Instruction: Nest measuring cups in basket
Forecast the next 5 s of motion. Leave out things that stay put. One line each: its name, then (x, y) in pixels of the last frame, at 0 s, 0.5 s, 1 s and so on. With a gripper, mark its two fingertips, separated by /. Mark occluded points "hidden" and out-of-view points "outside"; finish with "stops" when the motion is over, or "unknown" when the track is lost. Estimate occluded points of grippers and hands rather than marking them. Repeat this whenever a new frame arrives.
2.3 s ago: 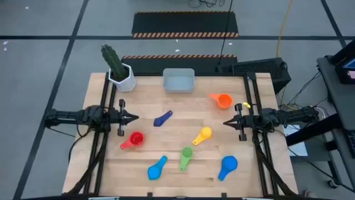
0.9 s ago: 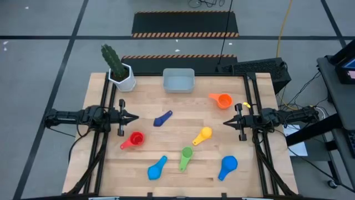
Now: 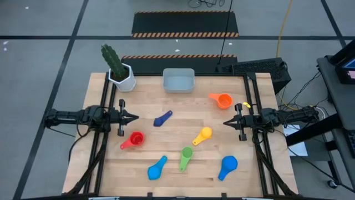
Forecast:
robot's right gripper: (223, 125)/(223, 125) (223, 125)/(223, 125) (223, 125)/(223, 125) (223, 125)/(223, 125) (224, 124)/(224, 124) (226, 121)/(226, 121) (241, 113)/(241, 113) (242, 104)/(242, 104) (225, 94)/(225, 94) (216, 97)/(216, 97) (219, 100)/(222, 96)

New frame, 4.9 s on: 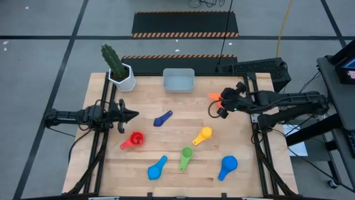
orange measuring cup: (222, 100) (222, 100) (222, 100) (222, 100) (222, 100) (219, 99) (209, 99) (196, 110) (183, 121) (182, 123) (183, 124)
robot's right gripper: (219, 98)/(222, 95) (216, 107)/(220, 100) (220, 108)/(224, 100) (221, 107)/(225, 100) (221, 105)/(222, 104) (216, 105)/(216, 105) (207, 106)/(207, 106) (192, 118)/(192, 118) (183, 131)/(183, 130) stops

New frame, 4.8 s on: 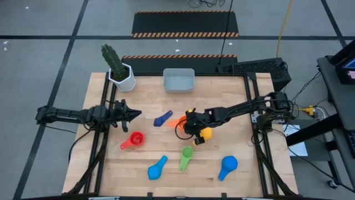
robot's left gripper: (142, 112)/(142, 113) (142, 112)/(142, 113) (142, 112)/(142, 113) (142, 112)/(142, 113) (142, 112)/(142, 113) (141, 115)/(141, 115) (142, 117)/(142, 118) (159, 132)/(158, 133) (179, 152)/(179, 153) (191, 166)/(191, 167) (201, 177)/(201, 178)
robot's right gripper: (185, 132)/(185, 131) (186, 133)/(186, 133) (186, 133)/(186, 132) (186, 134)/(186, 132) (186, 135)/(185, 131) (190, 137)/(189, 131) (200, 157)/(200, 151) (212, 166)/(212, 159) (217, 168)/(218, 162) (221, 170)/(223, 167) (230, 161)/(231, 159)

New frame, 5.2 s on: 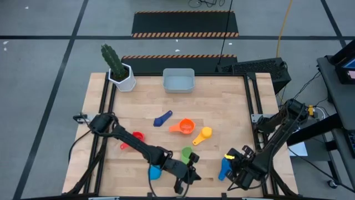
large royal blue measuring cup: (228, 166) (225, 166) (223, 165) (217, 164) (211, 163) (209, 163) (209, 163) (209, 161) (209, 159) (210, 156) (205, 144)
robot's left gripper: (201, 178)/(201, 179) (202, 179)/(201, 179) (204, 179)/(203, 180) (207, 176)/(204, 183) (208, 174)/(204, 181) (204, 174)/(200, 179) (201, 166)/(197, 170) (199, 167)/(197, 169) (199, 166)/(199, 167) (201, 167)/(201, 168) (195, 152)/(195, 152)
robot's right gripper: (232, 163)/(233, 161) (244, 166)/(246, 165) (233, 164)/(235, 163) (227, 166)/(229, 164) (222, 167)/(223, 166) (221, 167)/(223, 166) (221, 167)/(223, 166) (221, 168)/(223, 166) (224, 170)/(225, 168) (230, 166)/(231, 164) (229, 153)/(230, 151)

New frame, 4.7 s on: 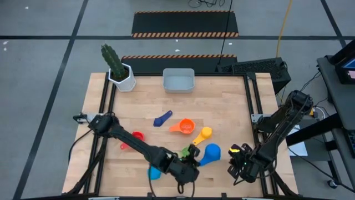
large royal blue measuring cup: (210, 154) (201, 137) (192, 126) (188, 125) stops
robot's left gripper: (200, 163)/(200, 163) (192, 144)/(192, 144) (181, 135)/(181, 135) (173, 133)/(173, 133) (179, 133)/(179, 133) (178, 133)/(178, 133) (179, 130)/(179, 132) (178, 128)/(179, 131) (175, 124)/(178, 130) (174, 123)/(177, 131) (175, 124)/(179, 137)
robot's right gripper: (230, 162)/(231, 160) (228, 149)/(228, 147) (221, 135)/(222, 133) (212, 133)/(213, 131) (209, 132)/(210, 129) (209, 133)/(210, 131) stops

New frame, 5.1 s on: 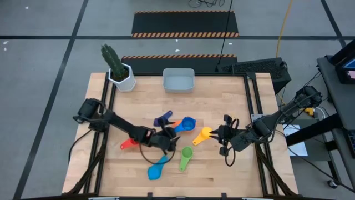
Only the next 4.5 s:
robot's left gripper: (175, 122)/(180, 136) (174, 121)/(178, 135) (175, 124)/(177, 132) (175, 127)/(177, 132) (175, 127)/(177, 132) (175, 128)/(176, 132) (173, 125)/(176, 133) (164, 130)/(167, 138) (148, 140)/(149, 146) (132, 141)/(134, 147)

